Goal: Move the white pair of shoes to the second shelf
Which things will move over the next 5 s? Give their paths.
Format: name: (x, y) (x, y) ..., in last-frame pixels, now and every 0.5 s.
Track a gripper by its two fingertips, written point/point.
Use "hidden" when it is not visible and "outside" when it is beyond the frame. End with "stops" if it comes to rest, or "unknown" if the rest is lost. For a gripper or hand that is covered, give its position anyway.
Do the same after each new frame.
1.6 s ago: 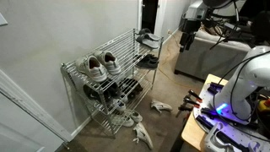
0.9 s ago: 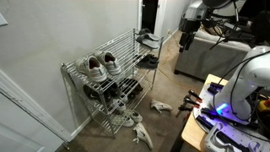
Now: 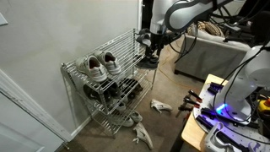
gripper: (158, 55)/(149, 61) (147, 57)/(139, 63) (138, 60)/(129, 64) (137, 60)/(128, 64) (132, 60)/(123, 65) (115, 65)/(103, 72) (106, 57)/(93, 61) (106, 55)/(94, 59) (110, 55)/(98, 60) (112, 59)/(100, 65) (109, 62)/(102, 66)

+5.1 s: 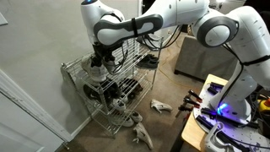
white sneaker: (94, 68) (94, 68) (94, 69) (94, 69) (94, 69) (94, 69) (94, 70) (93, 70) (92, 70) (90, 66) (89, 62)
white sneaker: (108, 62) (107, 63) (107, 64) (107, 65) (107, 65) (106, 65) (105, 66) (105, 66) (104, 66) (104, 62) (103, 58)
gripper: (108, 63)/(103, 66) (106, 65)/(105, 65) (105, 64)/(104, 64) (106, 62)/(101, 64) (106, 58)/(95, 62) (106, 62)/(92, 65) (107, 67)/(94, 71) (105, 69)/(97, 71) (102, 69)/(99, 70) (102, 67)/(100, 68) (101, 61)/(98, 62)

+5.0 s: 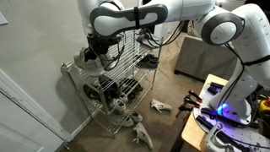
white sneaker: (89, 62) (101, 58) (115, 54) (136, 54) (156, 57) (163, 64) (156, 71) (151, 71) (148, 71) (147, 73) (144, 76)
white sneaker: (103, 58) (116, 53) (129, 47) (149, 48) (168, 51) (173, 58) (164, 65) (158, 66) (156, 66) (155, 68) (151, 71)
gripper: (101, 61)/(98, 62) (110, 55)/(107, 56) (127, 51)/(125, 52) (147, 50)/(144, 52) (170, 54)/(168, 55) (174, 61)/(172, 62) (165, 68)/(163, 69) (158, 68)/(156, 70) (157, 69)/(156, 70) (157, 70)/(156, 71) (154, 76)/(153, 77)

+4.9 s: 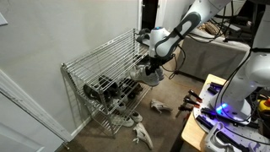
white sneaker: (144, 76) (143, 76) (141, 76) (138, 74) (137, 74) (137, 74) (135, 75) (133, 75) stops
white sneaker: (151, 71) (150, 71) (147, 71) (144, 69) (144, 70) (143, 70) (142, 71) (141, 71) stops
gripper: (154, 75)/(153, 76) (153, 77)/(151, 78) (150, 74)/(149, 75) (146, 73)/(145, 74) (145, 75)/(143, 75) (144, 75)/(143, 75) (142, 74)/(141, 75) (140, 73)/(138, 73) (140, 71)/(137, 72) (142, 69)/(135, 72) (143, 68)/(136, 71)

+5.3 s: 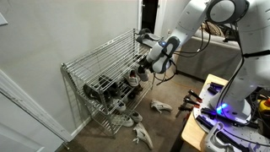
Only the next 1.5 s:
gripper: (147, 68)/(139, 71) (152, 70)/(145, 74) (156, 70)/(149, 74) (156, 67)/(149, 71)

